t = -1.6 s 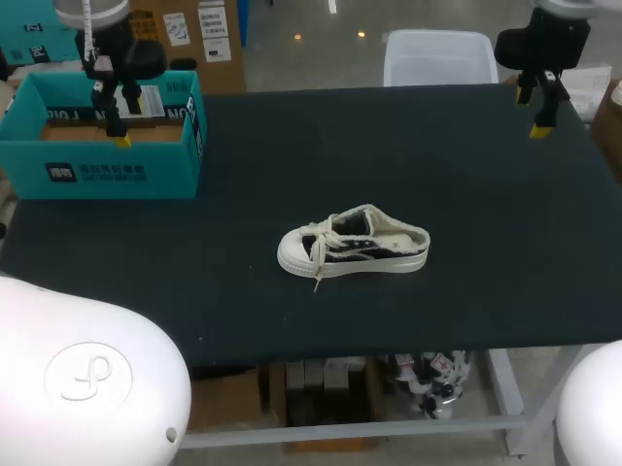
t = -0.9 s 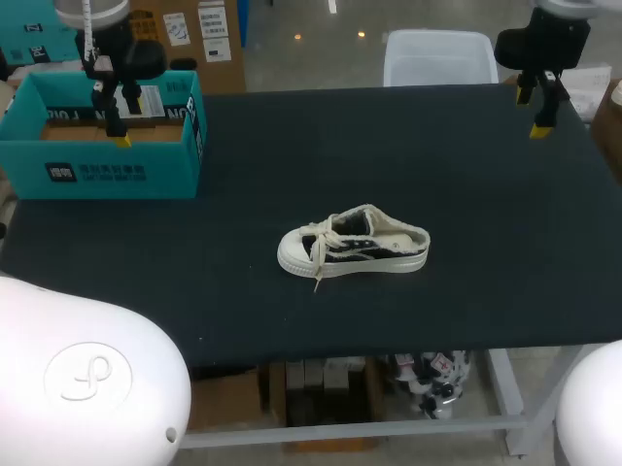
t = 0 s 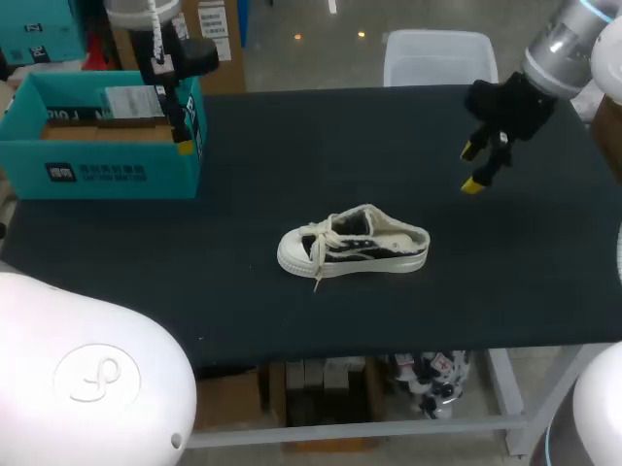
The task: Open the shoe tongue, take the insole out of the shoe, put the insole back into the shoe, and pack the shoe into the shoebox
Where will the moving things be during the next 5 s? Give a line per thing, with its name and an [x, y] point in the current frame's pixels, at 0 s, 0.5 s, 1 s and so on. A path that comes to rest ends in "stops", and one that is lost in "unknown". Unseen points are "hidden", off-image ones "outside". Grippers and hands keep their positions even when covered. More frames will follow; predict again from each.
robot's left gripper: [181, 131] [188, 138] [214, 152] [243, 157] [255, 166] [260, 170] [263, 171] [268, 173] [283, 177] [327, 196] [346, 200]
robot's right gripper: [471, 168] [459, 191] [450, 209] [441, 223] [428, 239] [416, 249] [411, 248] [400, 253] stops

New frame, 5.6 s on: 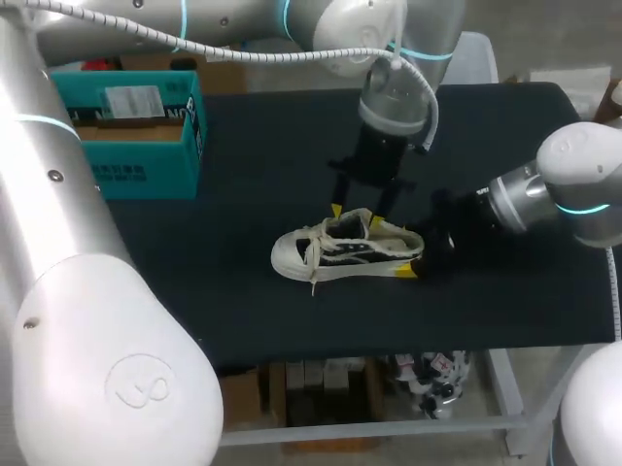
robot's left gripper: [355, 213] [354, 221] [348, 217] [309, 210] [286, 220] [278, 213] [301, 178] [344, 182] [358, 196] [364, 223] [362, 243]

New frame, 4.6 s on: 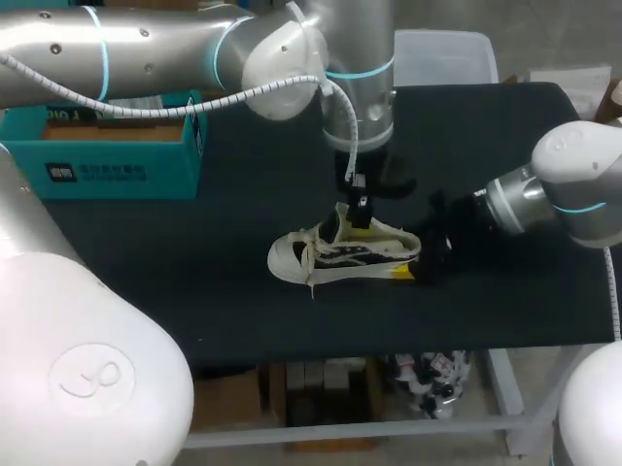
robot's left gripper: [366, 227] [361, 246] [353, 257] [355, 263] [355, 263] [354, 260] [352, 257] [351, 252] [349, 248] [351, 247] [363, 245]

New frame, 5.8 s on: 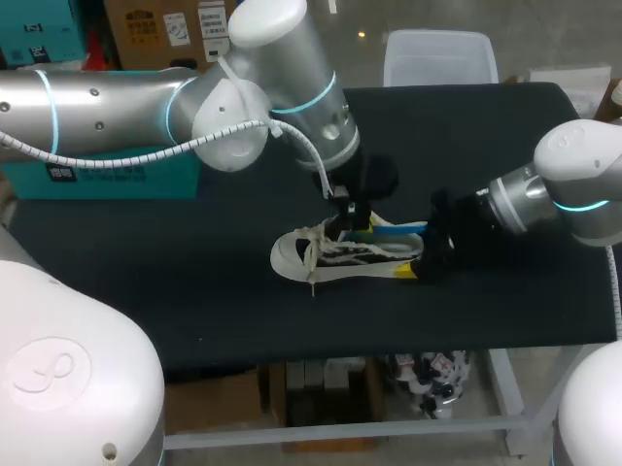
black and white canvas shoe: [347, 249] [347, 249] [347, 249] [347, 249] [347, 249] [347, 249] [347, 249] [346, 248] [341, 243] [332, 234] [327, 234]
blue and white insole: [358, 238] [365, 221] [366, 198] [334, 187] [275, 188] [225, 189] [211, 194] [197, 199] [202, 188] [222, 165] [237, 151]
robot's left gripper: [369, 224] [371, 209] [366, 184] [335, 169] [269, 169] [208, 183] [185, 194] [178, 199] [190, 185] [210, 159] [225, 142]
robot's right gripper: [400, 255] [400, 255] [404, 255] [421, 218] [401, 178] [377, 189] [362, 205] [358, 214] [357, 215] [350, 206] [346, 211]

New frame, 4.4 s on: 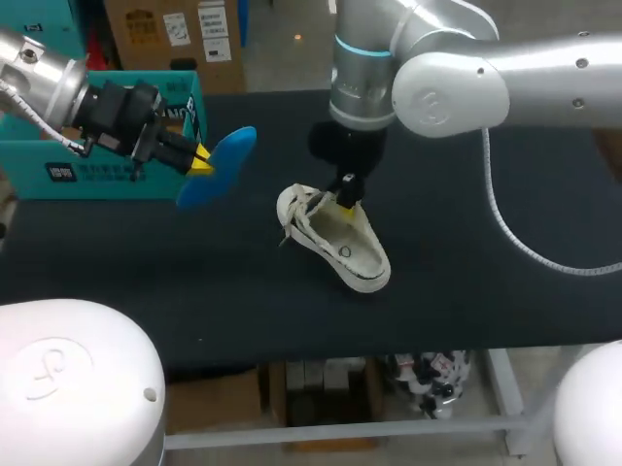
blue and white insole: [219, 168] [235, 151] [242, 150] [250, 165] [265, 193] [288, 223] [313, 248] [312, 249] [315, 263] [318, 267] [319, 269]
robot's left gripper: [206, 163] [224, 143] [230, 142] [238, 150] [247, 186] [285, 217] [300, 235] [299, 237] [302, 253] [303, 259] [305, 261]
robot's right gripper: [352, 209] [345, 207] [348, 222] [355, 217] [384, 201] [388, 205] [404, 208] [407, 214] [395, 222] [379, 242] [360, 259]

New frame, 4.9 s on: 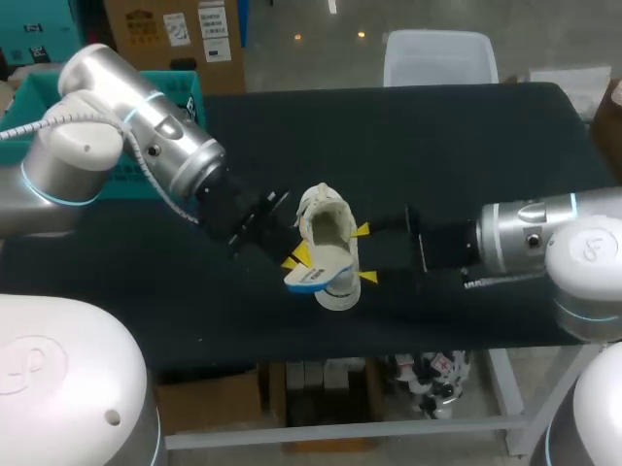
robot's left gripper: [304, 261] [307, 261] [306, 265] [306, 260] [302, 261] [311, 258] [316, 253] [316, 254] [316, 254] [318, 246] [320, 242]
robot's right gripper: [363, 256] [353, 265] [350, 267] [345, 264] [344, 264] [347, 266] [348, 267] [347, 267] [347, 266] [347, 259] [345, 259]

